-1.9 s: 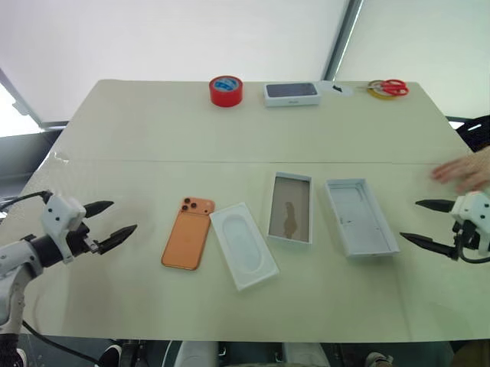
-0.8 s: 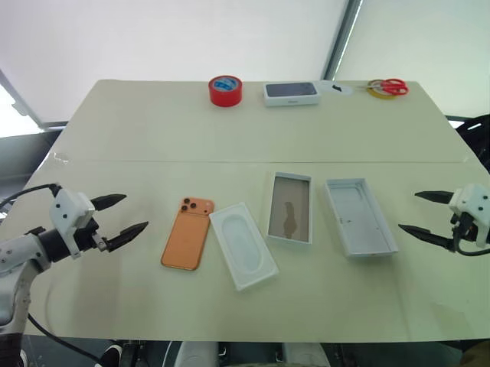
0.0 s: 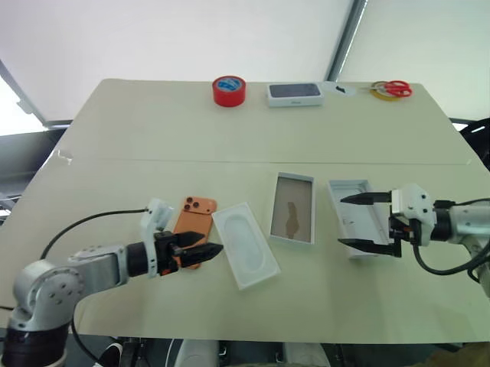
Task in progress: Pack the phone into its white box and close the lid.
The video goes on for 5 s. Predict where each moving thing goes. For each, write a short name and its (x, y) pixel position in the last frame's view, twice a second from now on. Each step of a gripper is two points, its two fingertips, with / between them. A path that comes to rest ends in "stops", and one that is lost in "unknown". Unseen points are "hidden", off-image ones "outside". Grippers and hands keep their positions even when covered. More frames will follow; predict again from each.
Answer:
white moulded tray insert: (244, 246) (244, 246) (244, 246) (245, 242) (245, 238) (237, 203) (236, 203) (249, 199) (272, 201) (278, 208) (278, 209)
white box base with brown interior: (292, 209) (292, 209) (292, 209) (292, 209) (292, 209) (292, 209) (293, 210) (282, 214) stops
left gripper: (205, 236)/(224, 247) (224, 249)/(243, 257) (230, 245)/(250, 245) (229, 241)/(242, 240) (227, 236)/(234, 234) (218, 204)/(223, 203) (217, 204)/(221, 203) (228, 200)/(233, 199) (251, 201)/(256, 200) (261, 204)/(267, 203) (233, 167)/(247, 174)
right gripper: (340, 200)/(338, 240) (339, 195)/(336, 233) (341, 190)/(336, 228) (340, 189)/(334, 226) (338, 187)/(331, 225) (295, 213)/(292, 245) (284, 236)/(284, 246) (278, 237)/(277, 251) (319, 208)/(316, 229) (326, 199)/(321, 221) (289, 189)/(287, 197)

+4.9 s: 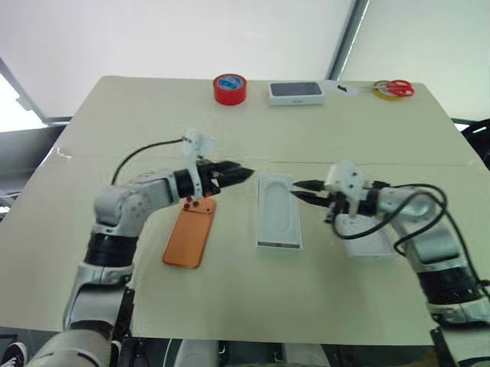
white moulded tray insert: (279, 209) (278, 209) (276, 209) (277, 214) (278, 218) stops
left gripper: (241, 165)/(255, 171) (199, 176)/(213, 188) (182, 178)/(197, 192) (185, 177)/(199, 192) (178, 191)/(191, 200) (165, 212)/(176, 213) (162, 227)/(171, 224) (177, 227)/(186, 225) (198, 228)/(210, 225) (197, 227)/(206, 224) (201, 229)/(207, 226)
right gripper: (292, 183)/(290, 192) (277, 213)/(276, 217) (270, 221)/(270, 223) (271, 229)/(271, 232) (259, 233)/(259, 236) (236, 227)/(236, 230) (217, 226)/(217, 229) stops

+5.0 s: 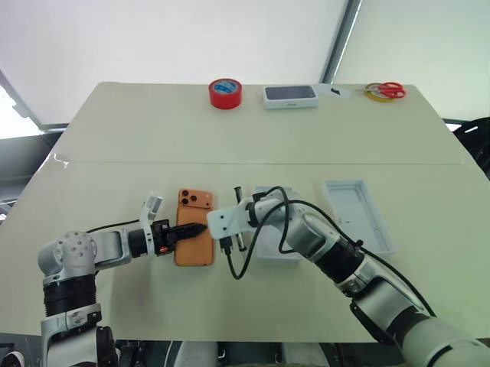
orange phone: (194, 227) (197, 221) (199, 215) (200, 211) (206, 205) (223, 200) (240, 195) (249, 194) (251, 196) (253, 198) (259, 200)
white moulded tray insert: (277, 220) (277, 220) (277, 220) (274, 220) (267, 217) (261, 210) (256, 202) (253, 200) (253, 200) (253, 200) (259, 201)
white box base with brown interior: (277, 222) (277, 222) (277, 222) (274, 222) (267, 219) (261, 212) (256, 205) (253, 202) (253, 202) (253, 202) (259, 203)
left gripper: (201, 229)/(207, 226) (204, 223)/(210, 221) (207, 218)/(212, 216) (209, 214)/(213, 212) (215, 208)/(219, 205) (231, 203)/(235, 200) (247, 198)/(252, 195) (254, 196)/(259, 193) (250, 195)/(258, 193) (234, 194)/(243, 195) (226, 195)/(232, 200)
right gripper: (213, 226)/(214, 229) (236, 238)/(238, 244) (260, 249)/(262, 259) (274, 256)/(276, 264) (273, 248)/(274, 254) (281, 225)/(280, 238) (289, 201)/(287, 222) (293, 189)/(290, 212) (289, 188)/(286, 212) (285, 191)/(283, 208) (285, 198)/(285, 204)

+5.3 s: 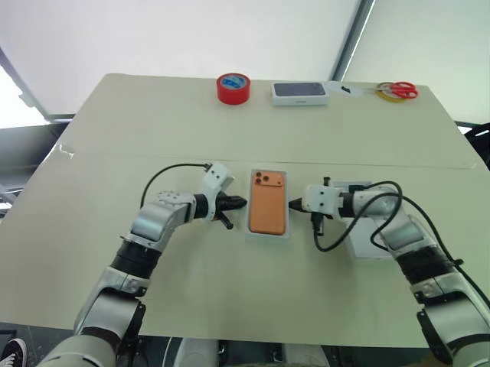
orange phone: (268, 202) (299, 219) stops
white moulded tray insert: (268, 203) (299, 220) stops
white box base with brown interior: (268, 204) (299, 222) stops
white box lid with orange phone picture: (362, 218) (369, 219) (374, 220) (387, 220) (385, 220) (381, 218) (379, 217) (372, 211) (307, 193) (254, 183) (251, 204)
left gripper: (246, 200)/(247, 203) (276, 216)/(277, 218) (269, 217)/(272, 219) (242, 199)/(250, 209) (213, 184)/(221, 206) (215, 204)/(220, 229) (220, 213)/(225, 239) (223, 214)/(225, 228) (229, 206)/(231, 213) (235, 199)/(237, 201) (239, 198)/(241, 201)
right gripper: (289, 203)/(289, 205) (322, 221)/(322, 223) (328, 201)/(328, 203) (339, 196)/(332, 216) (354, 221)/(351, 222) (350, 224)/(343, 225) (347, 225)/(341, 226) (348, 215)/(345, 216) (294, 197)/(291, 197) (250, 187)/(247, 186) (246, 202)/(243, 200)

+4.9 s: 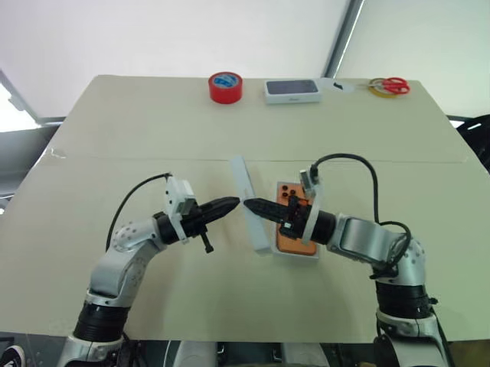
white box lid with orange phone picture: (251, 205) (252, 203) (264, 211) (290, 213) (291, 221) (295, 222) (304, 222) (305, 220) stops
left gripper: (239, 199)/(240, 201) (240, 196)/(241, 199) (256, 213)/(258, 216) (287, 210)/(289, 213) (258, 226)/(260, 228) (269, 220)/(270, 223) (279, 209)/(281, 212) (279, 206)/(281, 209) (280, 203)/(281, 205) (272, 193)/(274, 194) (288, 187)/(290, 191)
right gripper: (247, 203)/(243, 202) (246, 197)/(243, 195) (263, 206)/(260, 203) (319, 199)/(315, 190) (325, 201)/(323, 202) (323, 207)/(322, 209) (328, 206)/(327, 209) (327, 202)/(326, 205) (326, 199)/(325, 202) (327, 192)/(326, 195) (325, 185)/(323, 188)

